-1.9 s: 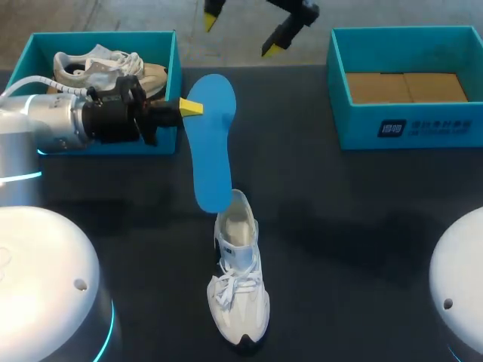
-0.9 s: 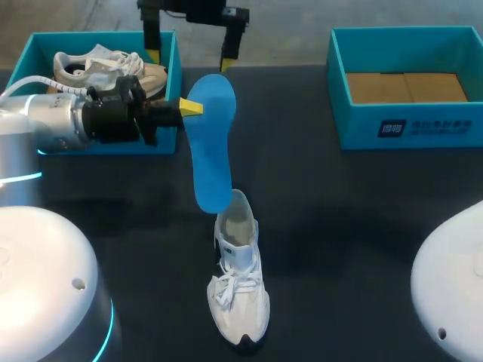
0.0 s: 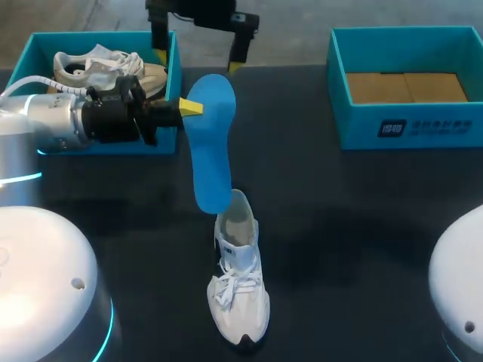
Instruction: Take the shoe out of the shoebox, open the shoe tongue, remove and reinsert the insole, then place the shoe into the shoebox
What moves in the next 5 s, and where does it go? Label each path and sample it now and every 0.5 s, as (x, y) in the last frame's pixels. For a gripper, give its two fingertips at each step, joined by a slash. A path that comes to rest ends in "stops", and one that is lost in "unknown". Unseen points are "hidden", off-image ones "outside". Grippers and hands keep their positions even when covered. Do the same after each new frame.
blue and black insole: (211, 141) (211, 141) (211, 141) (211, 141) (211, 141) (211, 141) (211, 141) (211, 141) (208, 135) (203, 121) (200, 107)
robot's left gripper: (202, 110)/(202, 108) (202, 110)/(202, 108) (202, 110)/(202, 108) (202, 110)/(202, 108) (202, 110)/(202, 108) (202, 110)/(202, 108) (202, 110)/(202, 108) (202, 110)/(202, 108) (202, 108)/(202, 107) (192, 99)/(192, 99) (188, 95)/(187, 96)
robot's right gripper: (169, 62)/(225, 70) (202, 52)/(256, 69) (224, 54)/(272, 78) (233, 54)/(272, 83) (245, 65)/(274, 97) (254, 71)/(270, 107) (257, 80)/(265, 117) stops

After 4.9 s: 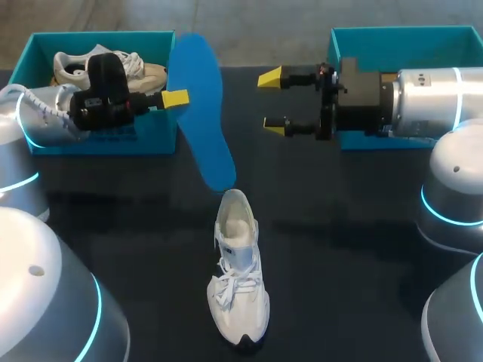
blue and black insole: (200, 109) (202, 101) (202, 99) (202, 98) (203, 100) (204, 102) (205, 105) (206, 108) stops
robot's left gripper: (188, 94)/(187, 95) (189, 95)/(189, 97) (188, 99)/(188, 101) (189, 97)/(189, 100) (189, 101)/(189, 104) (191, 108)/(191, 111) (193, 110)/(194, 112) (195, 113)/(195, 114) (195, 113)/(195, 114) (195, 113)/(195, 114) (198, 115)/(199, 116)
robot's right gripper: (259, 84)/(264, 120) (258, 84)/(264, 120) (258, 83)/(263, 120) (258, 83)/(263, 120) (258, 83)/(263, 120) (258, 83)/(263, 120) (258, 83)/(263, 120) (258, 83)/(263, 120) (239, 92)/(246, 128) (219, 97)/(227, 133) (210, 98)/(218, 134)

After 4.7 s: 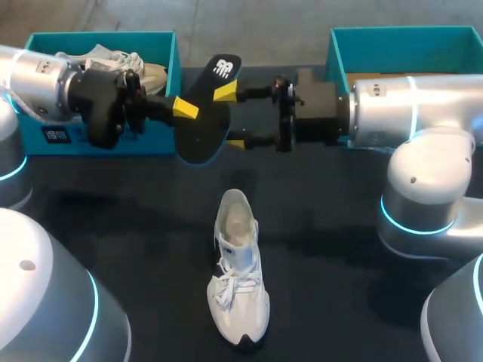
blue and black insole: (207, 111) (208, 112) (208, 112) (209, 113) (209, 114) (210, 115) (210, 115) (210, 117) (210, 119) (211, 119) (216, 117)
robot's left gripper: (197, 114)/(197, 116) (199, 115)/(199, 117) (199, 116)/(199, 117) (199, 117)/(199, 118) (199, 118)/(199, 119) (200, 118)/(200, 120) (201, 118)/(201, 120) (201, 118)/(201, 120) (201, 116)/(201, 123) (196, 106)/(197, 136) (177, 111)/(174, 145)
robot's right gripper: (213, 98)/(222, 134) (210, 100)/(218, 135) (211, 108)/(217, 134) (212, 113)/(217, 133) (211, 115)/(216, 132) (212, 117)/(216, 131) (213, 118)/(216, 129) (214, 121)/(215, 127) (214, 123)/(214, 124) (215, 123)/(216, 124) (220, 127)/(221, 128)

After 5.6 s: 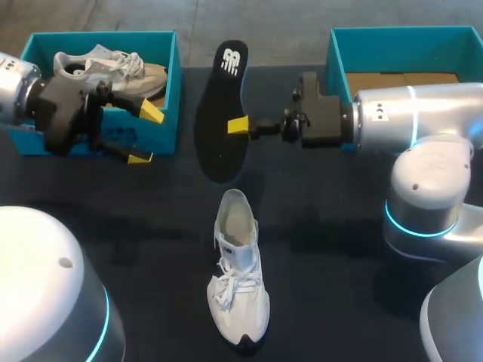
blue and black insole: (222, 114) (223, 115) (224, 117) (226, 123) (229, 126) (232, 127) (234, 131) (229, 130) (225, 131) (222, 134) (219, 143)
robot's left gripper: (161, 120)/(151, 155) (157, 116)/(146, 151) (158, 118)/(146, 154) (166, 129)/(145, 167) (170, 145)/(145, 181) (183, 156)/(157, 190) (185, 156)/(159, 190) (200, 163)/(175, 197) (204, 165)/(180, 199) (206, 167)/(181, 200) (209, 176)/(188, 210)
robot's right gripper: (228, 128)/(228, 129) (230, 129)/(230, 129) (230, 129)/(230, 129) (233, 143)/(233, 143) (235, 148)/(236, 148) (241, 154)/(242, 154) (240, 156)/(241, 156) (235, 153)/(236, 153) (231, 158)/(231, 157) (230, 156)/(230, 155) (227, 169)/(227, 168)

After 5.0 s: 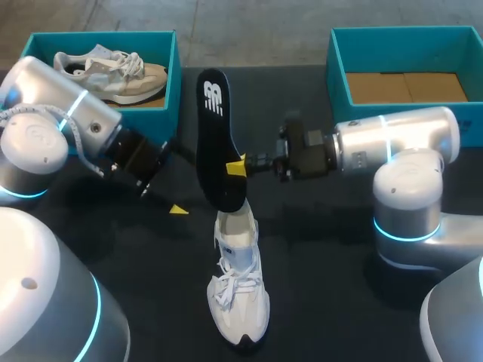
blue and black insole: (219, 143) (218, 151) (217, 156) (218, 158) (219, 160) (222, 162) (224, 164) (227, 165) (229, 167) (230, 169) (230, 172)
robot's left gripper: (209, 176)/(188, 210) (209, 180)/(188, 214) (207, 186)/(185, 220) stops
robot's right gripper: (227, 169)/(227, 168) (227, 176)/(227, 175) (225, 181)/(225, 180) (226, 184)/(226, 183) (229, 184)/(229, 183) (230, 186)/(230, 185) (230, 185)/(230, 184) (234, 188)/(234, 187) (237, 190)/(237, 189) (237, 191)/(237, 191) (237, 195)/(237, 195)

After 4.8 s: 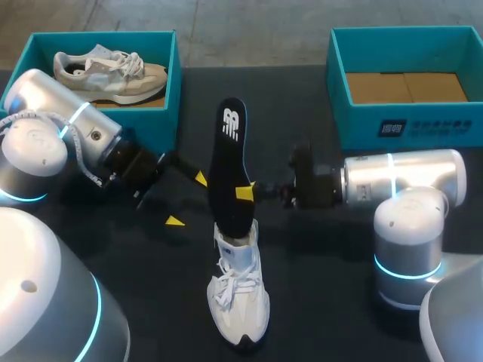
blue and black insole: (230, 170) (231, 175) (232, 178) (232, 181) (232, 183) (232, 187) (232, 192) (232, 195) (232, 198) (232, 197) (232, 192)
robot's right gripper: (237, 193)/(237, 193) (238, 197)/(238, 196) (238, 200)/(239, 200) (238, 202)/(238, 201) (238, 204)/(239, 204) (238, 210)/(238, 210) (237, 217)/(237, 217) (237, 222)/(237, 222) (237, 225)/(237, 225) (239, 222)/(239, 221) (238, 218)/(238, 218)

